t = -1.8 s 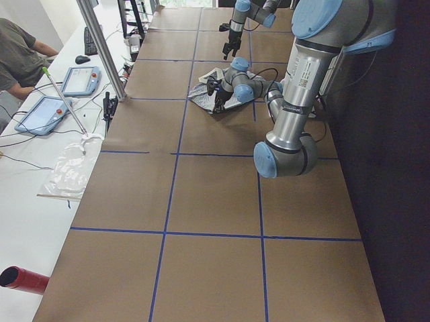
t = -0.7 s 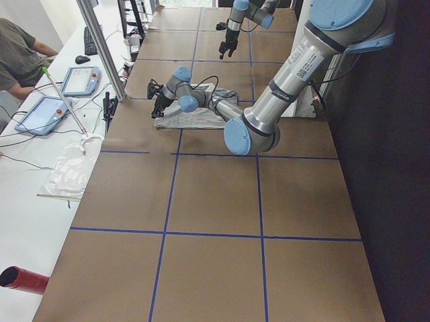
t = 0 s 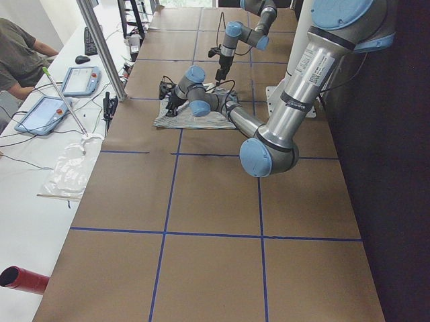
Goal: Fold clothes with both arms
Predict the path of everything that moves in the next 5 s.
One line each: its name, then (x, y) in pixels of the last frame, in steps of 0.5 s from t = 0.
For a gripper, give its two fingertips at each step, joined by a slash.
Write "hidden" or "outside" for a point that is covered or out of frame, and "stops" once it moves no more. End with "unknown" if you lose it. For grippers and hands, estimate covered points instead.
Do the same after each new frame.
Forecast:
robot's left gripper: (167, 116)/(167, 109) (169, 117)/(169, 111) (169, 118)/(169, 111) (169, 118)/(169, 111) (169, 118)/(170, 111) (170, 114)/(170, 107) (172, 111)/(172, 104) stops
robot's right gripper: (219, 86)/(224, 81) (227, 96)/(227, 88) (230, 99)/(228, 90) (231, 98)/(228, 89) (234, 86)/(230, 78) (229, 89)/(226, 80) (221, 100)/(218, 90) (216, 99)/(214, 89) (216, 99)/(214, 89) (216, 93)/(214, 83) (218, 87)/(215, 77)

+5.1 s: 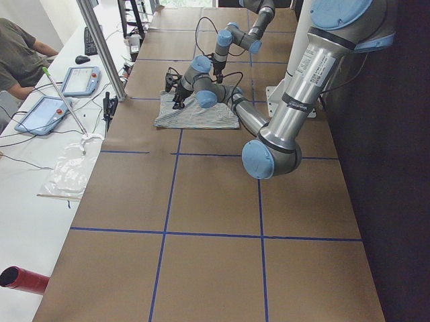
robot's left gripper: (174, 109)/(174, 102) (174, 109)/(175, 102) (174, 109)/(175, 102) (174, 109)/(175, 102) (175, 109)/(175, 102) (178, 109)/(178, 102) (182, 109)/(182, 101) (183, 109)/(182, 100) (185, 109)/(182, 93) stops
robot's right gripper: (217, 87)/(214, 78) (203, 92)/(202, 82) (188, 96)/(188, 85) (178, 90)/(178, 79) (180, 89)/(182, 79) (203, 92)/(207, 85) (223, 92)/(227, 88) (228, 94)/(234, 89) stops

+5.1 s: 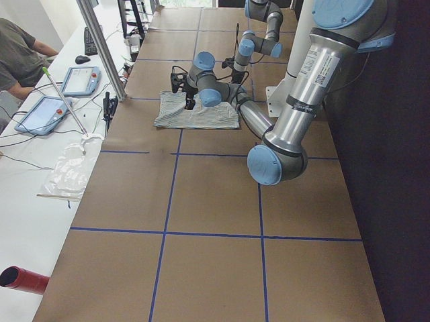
robot's left gripper: (186, 109)/(184, 93) (187, 109)/(184, 93) (187, 108)/(185, 92) (199, 102)/(195, 87) (223, 108)/(218, 94) (237, 122)/(232, 110) (241, 125)/(237, 116) (243, 127)/(240, 119) (243, 128)/(240, 121) (242, 122)/(242, 122) (247, 103)/(247, 103)
robot's right gripper: (231, 95)/(236, 92) (231, 95)/(235, 92) (233, 94)/(234, 94) (235, 92)/(235, 91) (236, 88)/(236, 88) (236, 87)/(236, 87) (236, 88)/(236, 87) (236, 88)/(236, 87) (236, 87)/(236, 87) (236, 87)/(236, 87) (242, 75)/(242, 75)

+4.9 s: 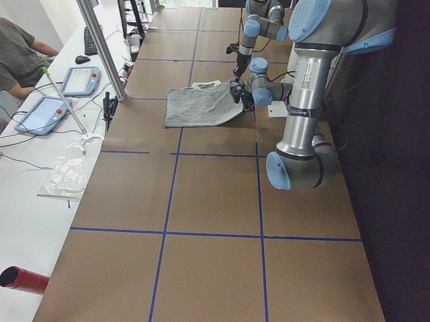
robot's left gripper: (246, 106)/(246, 106) (232, 96)/(231, 96) (204, 101)/(204, 101) (189, 114)/(189, 113) (170, 119)/(169, 113) (177, 109)/(177, 102) (201, 104)/(201, 104) (198, 106)/(198, 106) (174, 111)/(174, 111) (164, 107)/(164, 107) (172, 103)/(172, 103)
robot's right gripper: (241, 78)/(241, 77) (228, 72)/(228, 72) (203, 78)/(203, 78) (186, 87)/(187, 87) (169, 86)/(177, 83) (170, 81)/(181, 77) (172, 79)/(182, 76) (173, 79)/(183, 76) (175, 78)/(185, 75) (177, 80)/(187, 77) (186, 93)/(194, 89)

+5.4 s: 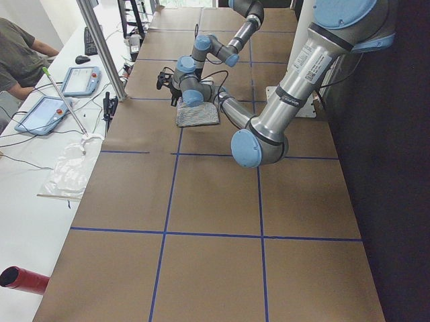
robot's left gripper: (173, 105)/(174, 105) (174, 106)/(174, 105) (174, 106)/(174, 106) (174, 106)/(174, 106) (174, 105)/(174, 105) (174, 105)/(174, 105) (174, 106)/(174, 106) (174, 113)/(174, 112) (170, 114)/(170, 113) (154, 129)/(155, 126) (142, 164)/(148, 157)
robot's right gripper: (190, 96)/(192, 95) (186, 92)/(187, 92) (183, 93)/(188, 90) (181, 93)/(187, 90) (183, 91)/(183, 91) (180, 89)/(181, 89) (176, 88)/(180, 86) (171, 81)/(180, 77) (177, 65)/(184, 61) (184, 41)/(187, 36) (198, 21)/(196, 15)

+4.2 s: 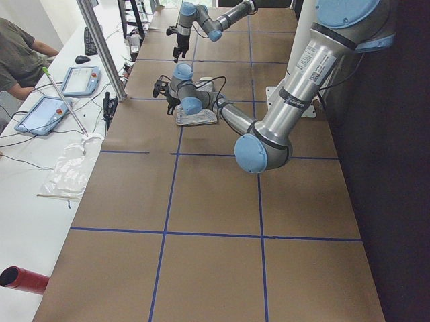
robot's left gripper: (165, 117)/(166, 116) (148, 140)/(151, 136) (144, 177)/(152, 168) (167, 206)/(177, 185) (179, 208)/(186, 185) (189, 214)/(194, 191) (194, 220)/(198, 196) (194, 223)/(198, 199) (192, 222)/(196, 198) (189, 220)/(194, 196) (189, 218)/(194, 195)
robot's right gripper: (180, 58)/(185, 53) (188, 33)/(189, 27) (204, 16)/(202, 11) (212, 15)/(211, 10) stops

